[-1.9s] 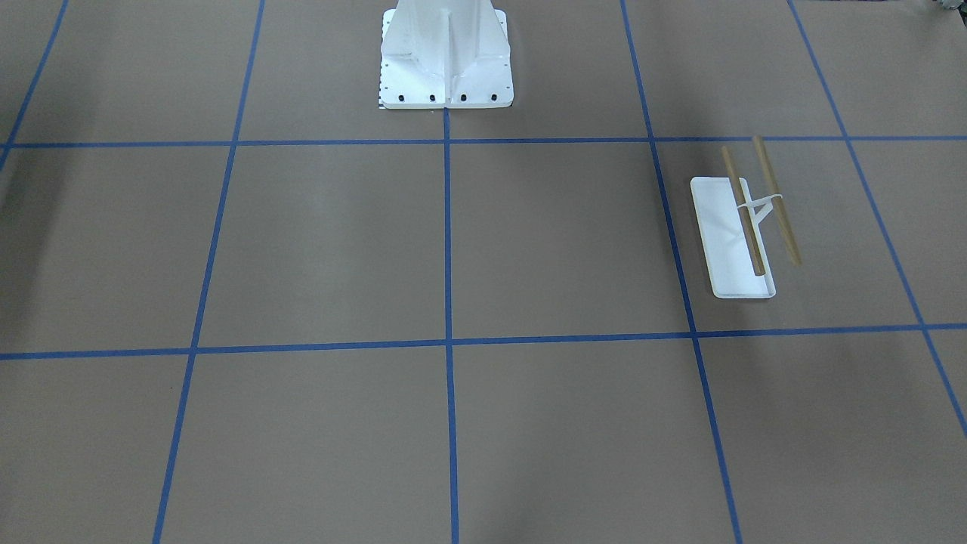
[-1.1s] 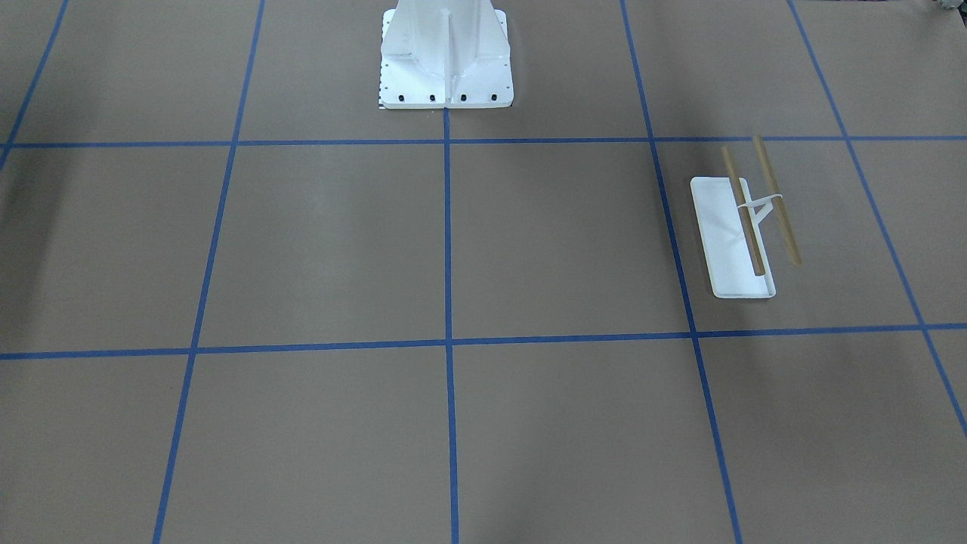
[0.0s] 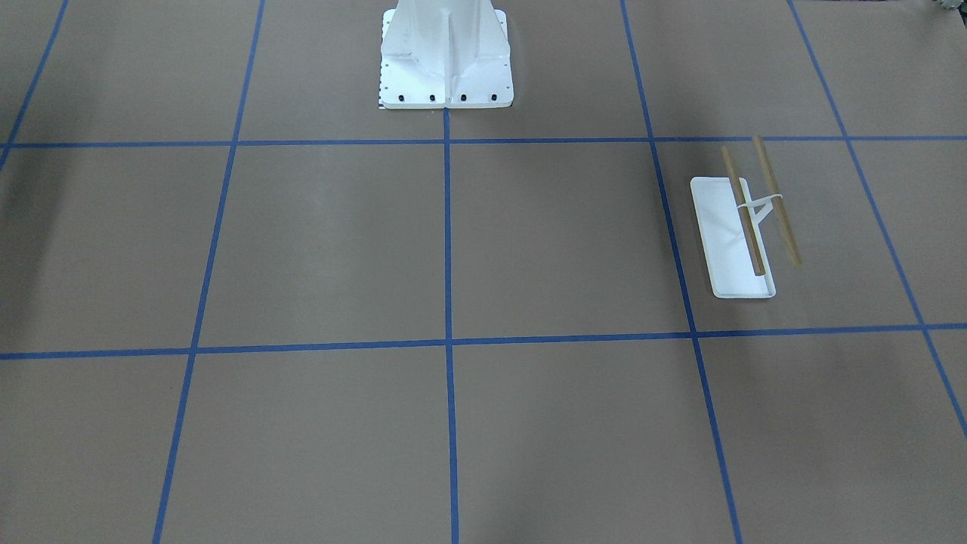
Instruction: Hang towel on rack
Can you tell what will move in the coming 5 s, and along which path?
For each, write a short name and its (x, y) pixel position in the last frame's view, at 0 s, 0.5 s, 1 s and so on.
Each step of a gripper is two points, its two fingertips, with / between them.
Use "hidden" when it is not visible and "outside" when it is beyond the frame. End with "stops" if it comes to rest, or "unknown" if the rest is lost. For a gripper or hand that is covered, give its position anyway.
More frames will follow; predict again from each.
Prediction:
robot's left gripper: outside outside outside outside outside/(947, 253) outside/(934, 261) outside/(933, 263) stops

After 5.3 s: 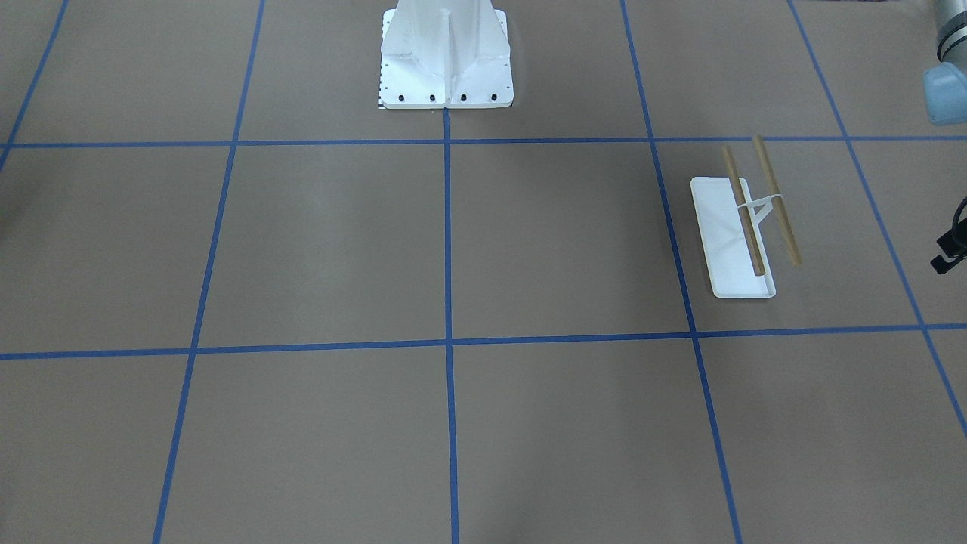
blue and grey towel: hidden hidden hidden hidden hidden (251, 242) (281, 235) (318, 226) (344, 220) (349, 217) (356, 212)
robot's left gripper: outside/(933, 271) outside/(933, 270) outside/(932, 272) outside/(915, 295) (829, 305)/(775, 312) (695, 296)/(641, 302) (577, 275)/(523, 284) (484, 238)/(429, 246) (439, 224)/(381, 230) (429, 225)/(370, 229) (420, 238)/(366, 242)
robot's right gripper: outside outside outside outside outside (185, 217)/(182, 219) (303, 183)/(301, 185) (331, 176)/(328, 178) (334, 175)/(331, 177) (335, 171)/(332, 173) (347, 162)/(344, 164)

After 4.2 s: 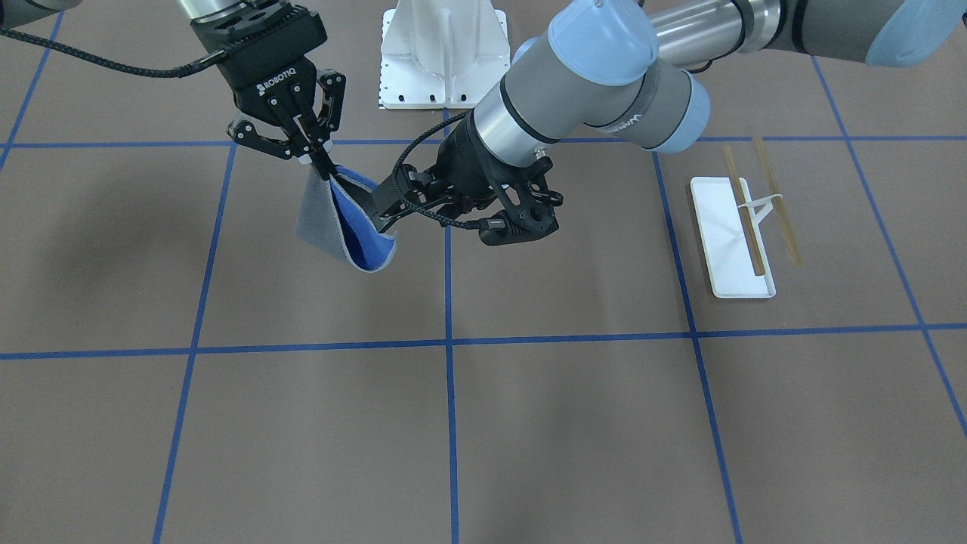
blue and grey towel: (346, 219) (353, 214) (360, 209) (359, 212) (392, 256) (465, 279) (552, 277) (639, 275) (675, 232) (703, 183) (727, 188)
robot's left gripper: (433, 223)/(375, 228) (426, 233)/(368, 236) (413, 239)/(366, 243) (388, 242)/(382, 242) (387, 243)/(386, 243) (405, 259)/(404, 260) (538, 311)/(537, 311) (662, 246)/(662, 246) (705, 169)/(704, 169) (751, 146)/(750, 146) (821, 168)/(821, 168)
robot's right gripper: (333, 175)/(331, 177) (343, 164)/(341, 165) (347, 164)/(344, 166) (346, 170)/(343, 172) (351, 161)/(336, 169) (346, 136)/(286, 167) (212, 161)/(133, 191) (25, 197)/outside outside outside outside

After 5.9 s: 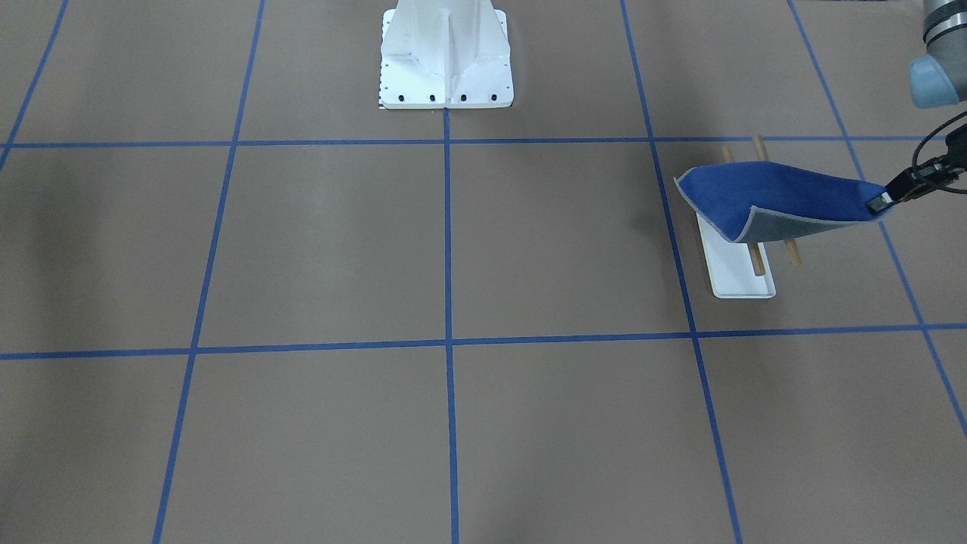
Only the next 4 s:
blue and grey towel: (769, 201) (759, 202) (748, 203) stops
robot's left gripper: (871, 214)/(869, 214) (903, 219)/(872, 218) (939, 216)/(899, 210) outside outside outside outside stops

